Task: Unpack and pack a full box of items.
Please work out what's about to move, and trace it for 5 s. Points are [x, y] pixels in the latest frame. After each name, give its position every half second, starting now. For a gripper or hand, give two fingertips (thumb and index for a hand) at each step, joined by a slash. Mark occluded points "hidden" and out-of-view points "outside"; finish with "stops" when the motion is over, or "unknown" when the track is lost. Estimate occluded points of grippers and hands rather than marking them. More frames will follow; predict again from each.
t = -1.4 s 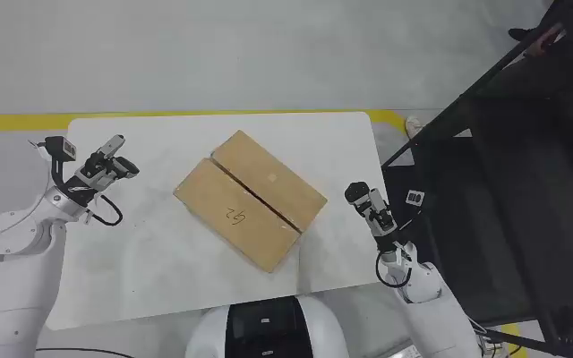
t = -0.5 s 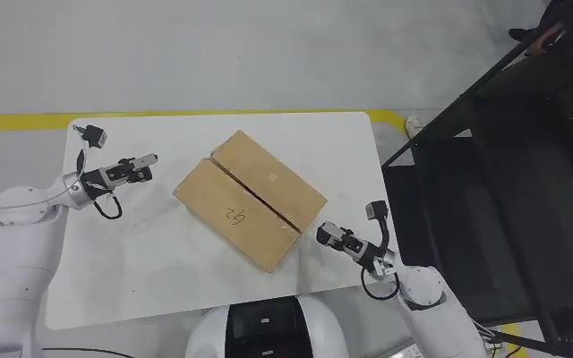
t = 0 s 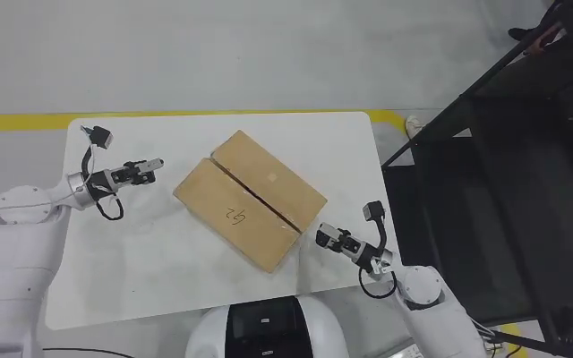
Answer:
cardboard box: [250, 200] [248, 200] [245, 199] [244, 199] [246, 201] [247, 202] [244, 204] [241, 204] [239, 205] [239, 211] [238, 217]
robot's left gripper: [157, 169]/[161, 163] [186, 173]/[187, 173] [187, 195]/[189, 197] [191, 216]/[189, 218] [191, 220]/[188, 223] [179, 188]/[165, 191] [177, 187]/[166, 191] [177, 186]/[164, 189] [181, 187]/[167, 191] stops
robot's right gripper: [321, 225]/[318, 232] [317, 212]/[314, 225] [310, 194]/[310, 203] [299, 188]/[306, 192] [320, 179]/[325, 181] [316, 211]/[315, 206] [306, 217]/[306, 212] [320, 220]/[307, 215] [342, 229]/[304, 231] [337, 253]/[301, 264] [307, 292]/[286, 299]

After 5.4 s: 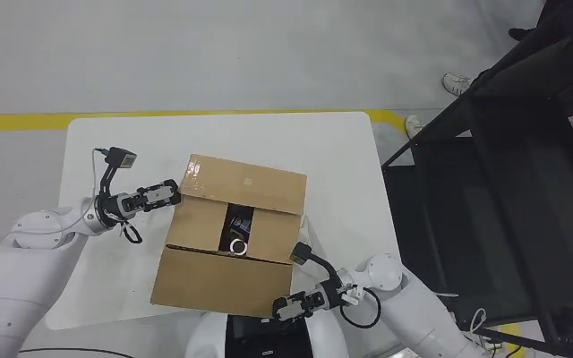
cardboard box: [237, 218] [238, 215] [238, 211] [238, 210] [238, 210] [238, 208] [238, 204] stops
blue spray can with red cap: [251, 234] [253, 227] [255, 221] stops
human hand: outside outside outside outside outside outside outside [491, 10]/[497, 18] [480, 22]/[480, 37] outside [406, 15]/[406, 29]
robot's left gripper: [183, 189]/[170, 192] [183, 188]/[169, 192] [183, 188]/[168, 191] [180, 188]/[156, 191] [192, 216]/[172, 208] [197, 188]/[169, 175] [204, 141]/[172, 120] [202, 127]/[200, 105] [195, 132]/[206, 116] [161, 114]/[166, 102] [160, 149]/[133, 130]
robot's right gripper: [280, 315]/[275, 314] [273, 294]/[278, 288] [281, 262]/[287, 262] [319, 267]/[298, 271] [335, 259]/[305, 268] [340, 253]/[308, 263] [350, 248]/[315, 257] [356, 251]/[323, 257] [348, 252]/[317, 259] [318, 237]/[300, 242] [242, 229]/[256, 233]

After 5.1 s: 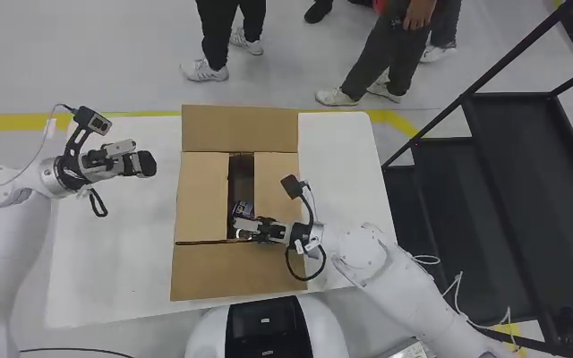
human hand: [406, 15]/[406, 29] [343, 3]/[350, 9] outside outside outside outside outside outside outside outside outside
robot's left gripper: [159, 161]/[130, 143] [160, 170]/[131, 155] [157, 167]/[137, 154] [147, 155]/[121, 143] [139, 149]/[101, 139] [147, 170]/[146, 151] [169, 186]/[183, 176] [159, 154]/[163, 151] [232, 175]/[246, 171] [254, 180]/[272, 178] [279, 174]/[286, 177]
robot's right gripper: [235, 222]/[253, 228] [232, 214]/[251, 223] [210, 218]/[237, 227] [168, 231]/[191, 229] [112, 256]/[151, 244] [126, 248]/[162, 234] [221, 216]/[228, 214] [258, 214]/[255, 215] [284, 218]/[278, 221] [283, 231]/[277, 232] [272, 251]/[266, 245]

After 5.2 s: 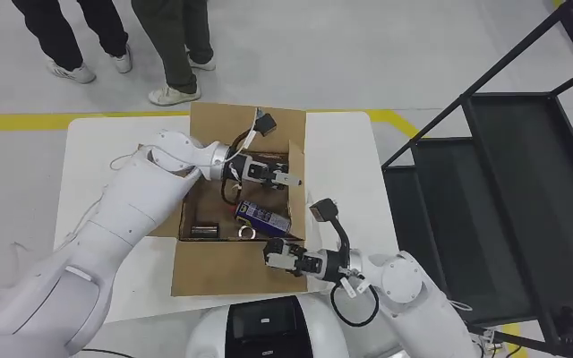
robot's left gripper: [293, 180]/[299, 183] [296, 176]/[302, 177] [259, 163]/[255, 166] [222, 174]/[212, 178] [196, 168]/[176, 173] [184, 167]/[159, 172] stops
robot's right gripper: [268, 260]/[265, 250] [311, 224]/[308, 227] [327, 206]/[322, 227] [317, 194]/[317, 213] [255, 192]/[283, 197] [223, 201]/[272, 199] [223, 200]/[272, 199] [223, 200]/[272, 199] [223, 200]/[272, 199] [223, 200]/[272, 199] [220, 205]/[268, 191]

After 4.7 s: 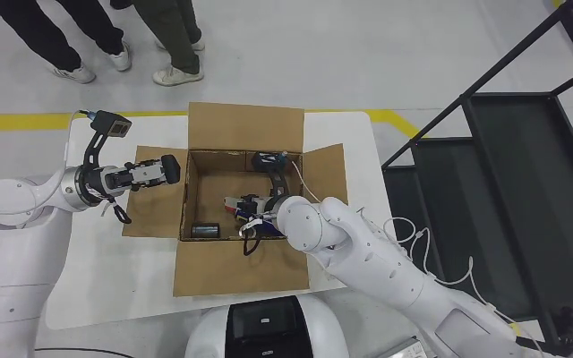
blue spray can with red cap: [260, 217] [260, 217] [260, 217] [260, 217] [260, 217] [259, 219] [252, 211] [250, 200] [258, 189] stops
robot's right gripper: [223, 200]/[272, 199] [228, 217]/[271, 190] [243, 220]/[275, 184] [245, 223]/[276, 186] [247, 237]/[272, 197] [245, 236]/[267, 201] [247, 223]/[260, 203] [236, 207]/[253, 187] [247, 200]/[266, 182] stops

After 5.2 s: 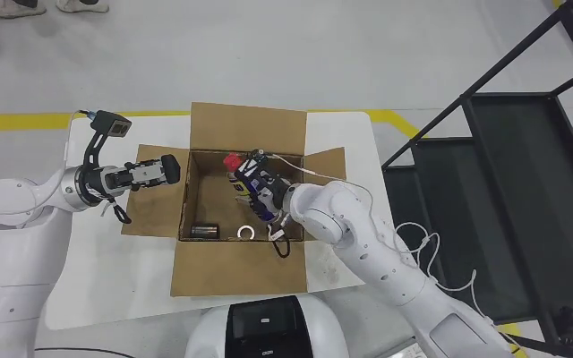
blue spray can with red cap: [252, 188] [304, 162] [339, 158] [354, 154] [367, 160] [369, 164] [366, 165] [363, 167] stops
robot's right gripper: [238, 197]/[257, 177] [311, 171]/[333, 149] [313, 172]/[335, 150] [367, 145]/[393, 133] [364, 157]/[388, 150] [357, 162]/[378, 157] [353, 160]/[374, 156] [345, 167]/[375, 162] [362, 160]/[407, 152] [348, 148]/[397, 124] [278, 221]/[301, 164]

